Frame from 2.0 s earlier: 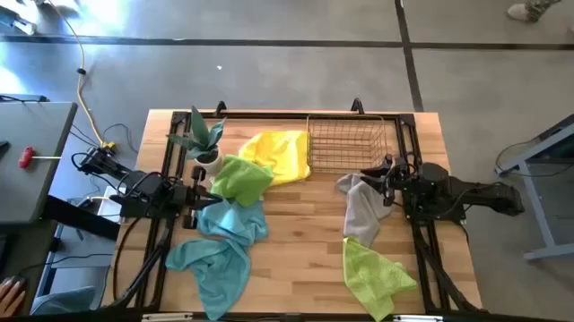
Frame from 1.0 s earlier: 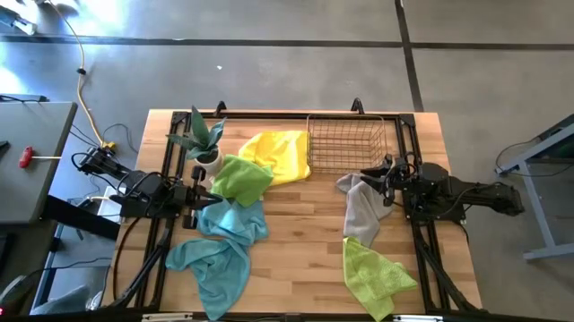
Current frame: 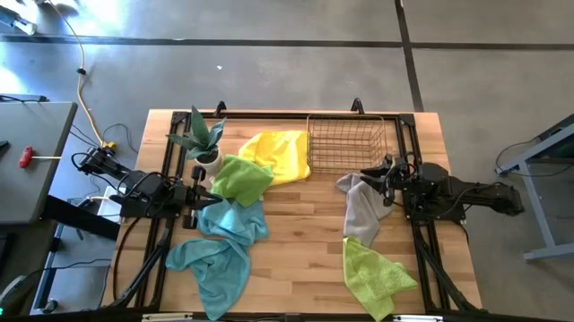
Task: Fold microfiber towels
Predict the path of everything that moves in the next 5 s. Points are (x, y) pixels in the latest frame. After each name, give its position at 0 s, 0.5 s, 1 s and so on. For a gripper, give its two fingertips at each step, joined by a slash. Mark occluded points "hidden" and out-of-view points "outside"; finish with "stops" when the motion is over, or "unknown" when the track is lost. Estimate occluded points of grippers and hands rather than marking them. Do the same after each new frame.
robot's left gripper: (223, 201)/(223, 201) (223, 201)/(223, 201) (223, 201)/(223, 201) (223, 201)/(223, 201) (223, 201)/(223, 201) (222, 200)/(222, 200) (222, 194)/(222, 194) (215, 176)/(215, 176) (207, 167)/(207, 167) (209, 157)/(209, 157) (239, 161)/(239, 162)
robot's right gripper: (360, 177)/(360, 171) (360, 177)/(360, 171) (360, 177)/(360, 171) (360, 177)/(360, 171) (360, 177)/(360, 171) (360, 176)/(360, 171) (363, 169)/(363, 163) (366, 164)/(368, 157) (370, 158)/(371, 151) (355, 150)/(358, 143) (344, 155)/(347, 149)

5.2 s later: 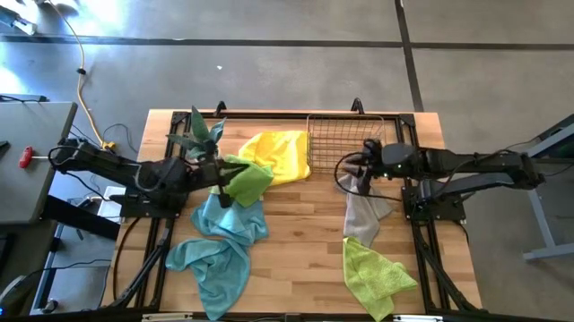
gray microfiber towel: (363, 207) (362, 206) (362, 206) (347, 205) (337, 206) (326, 205) (318, 203) (315, 200) stops
robot's left gripper: (251, 166)/(251, 166) (273, 189)/(273, 189) (275, 201)/(275, 201) (273, 212)/(273, 212) (270, 216)/(270, 217) (270, 217)/(270, 218) (269, 219)/(269, 219) (279, 224)/(279, 225) (286, 219)/(285, 230) stops
robot's right gripper: (341, 170)/(344, 164) (358, 219)/(360, 213) (363, 227)/(363, 220) (323, 214)/(324, 207) (328, 215)/(329, 208) (331, 214)/(332, 207) (307, 202)/(308, 195) (329, 217)/(330, 210) (333, 225)/(334, 216) (332, 228)/(332, 219) (329, 224)/(330, 218)

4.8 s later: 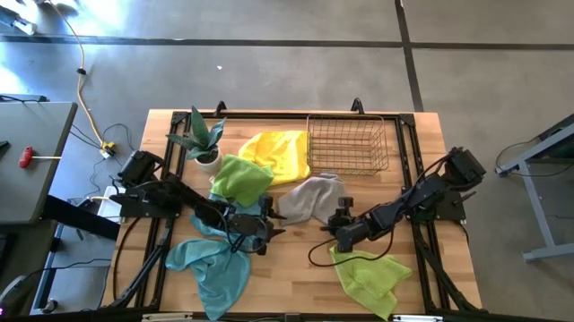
gray microfiber towel: (313, 199) (313, 199) (310, 200) (303, 203) (299, 205) (300, 207) (300, 208) (300, 208) (300, 208) (300, 209) (298, 185)
robot's left gripper: (287, 220)/(285, 231) (286, 225)/(284, 235) (285, 223)/(284, 233) (291, 219)/(291, 230) (294, 212)/(295, 223) (289, 208)/(290, 219) (279, 202)/(281, 211) (276, 197)/(277, 203) (275, 200)/(276, 201) (272, 196)/(273, 196) (266, 164)/(266, 165)
robot's right gripper: (329, 225)/(330, 217) (330, 223)/(330, 223) (323, 224)/(323, 224) (312, 212)/(312, 212) (306, 208)/(306, 208) (307, 207)/(307, 207) (315, 199)/(315, 199) (319, 200)/(319, 200) (320, 199)/(320, 199) (327, 189)/(327, 189) (337, 166)/(337, 166)

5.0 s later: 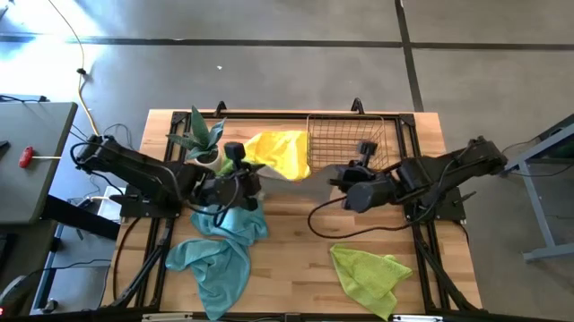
gray microfiber towel: (298, 185) (300, 195) (302, 206) (305, 200) (306, 192) (302, 216) (300, 223) (301, 220) (302, 216) stops
robot's left gripper: (266, 164)/(266, 165) (272, 209)/(272, 209) (272, 236)/(272, 236) (280, 180)/(280, 181) (279, 173)/(279, 173) (279, 236)/(279, 236) (274, 257)/(274, 257) (267, 233)/(267, 233) (270, 220)/(270, 220) (272, 206)/(272, 206) (271, 206)/(271, 206)
robot's right gripper: (337, 166)/(337, 166) (337, 207)/(337, 207) (336, 227)/(336, 227) (341, 178)/(341, 178) (341, 175)/(341, 175) (339, 234)/(339, 234) (344, 243)/(344, 243) (335, 219)/(335, 219) (333, 204)/(333, 203) (332, 195)/(332, 195) (332, 197)/(332, 196)

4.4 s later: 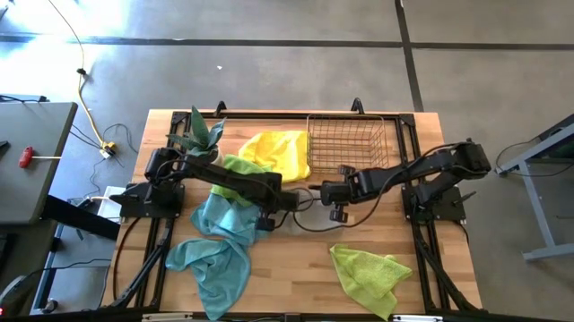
robot's left gripper: (272, 205)/(272, 205) (272, 206)/(272, 206) (272, 197)/(271, 201) (265, 201)/(265, 207) (259, 199)/(259, 205) (257, 212)/(257, 218) (263, 219)/(265, 225) (263, 221)/(265, 225) (259, 221)/(262, 225) (261, 227)/(263, 229) (261, 244)/(261, 244)
robot's right gripper: (332, 195)/(332, 194) (332, 197)/(332, 196) (331, 198)/(332, 194) (332, 201)/(333, 194) (328, 208)/(329, 202) (331, 209)/(332, 203) (327, 210)/(328, 204) stops

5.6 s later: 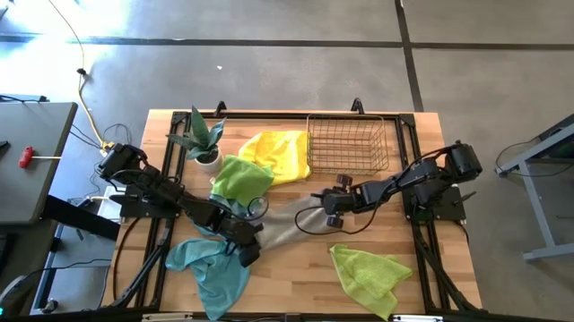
gray microfiber towel: (291, 220) (291, 220) (292, 220) (297, 220) (301, 219) (308, 218) (309, 218) (311, 219) (314, 219) (318, 220) (323, 220)
robot's left gripper: (260, 247)/(261, 249) (263, 236)/(265, 243) (269, 220)/(269, 229) (268, 226)/(269, 234) (265, 230)/(266, 238) (274, 229)/(274, 237) (276, 216)/(278, 224) (276, 219)/(278, 227) (276, 219)/(277, 227) (277, 220)/(278, 228) (279, 223)/(280, 231)
robot's right gripper: (327, 204)/(328, 197) (329, 205)/(330, 198) (328, 217)/(330, 211) (336, 224)/(337, 218) (339, 221)/(341, 214) (343, 211)/(346, 205) (348, 211)/(355, 203) (349, 215)/(358, 210) (343, 223)/(350, 219) (347, 222)/(347, 221) (364, 211)/(364, 210)

